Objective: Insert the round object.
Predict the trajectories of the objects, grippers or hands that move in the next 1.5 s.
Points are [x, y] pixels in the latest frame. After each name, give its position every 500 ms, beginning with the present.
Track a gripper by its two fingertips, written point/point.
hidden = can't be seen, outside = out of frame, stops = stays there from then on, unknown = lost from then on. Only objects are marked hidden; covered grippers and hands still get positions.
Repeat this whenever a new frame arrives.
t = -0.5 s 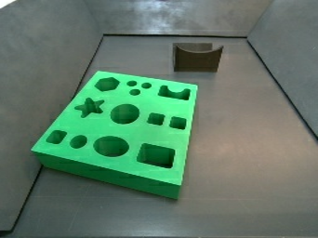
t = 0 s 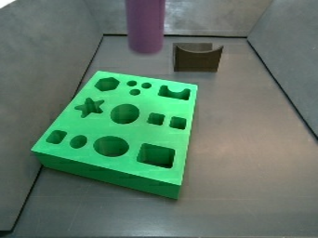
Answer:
purple cylinder: [145, 9] [134, 53] [127, 79] [124, 85]
robot gripper: outside [112, 43]/[155, 44] [107, 71]/[145, 73] [104, 78]/[141, 80]

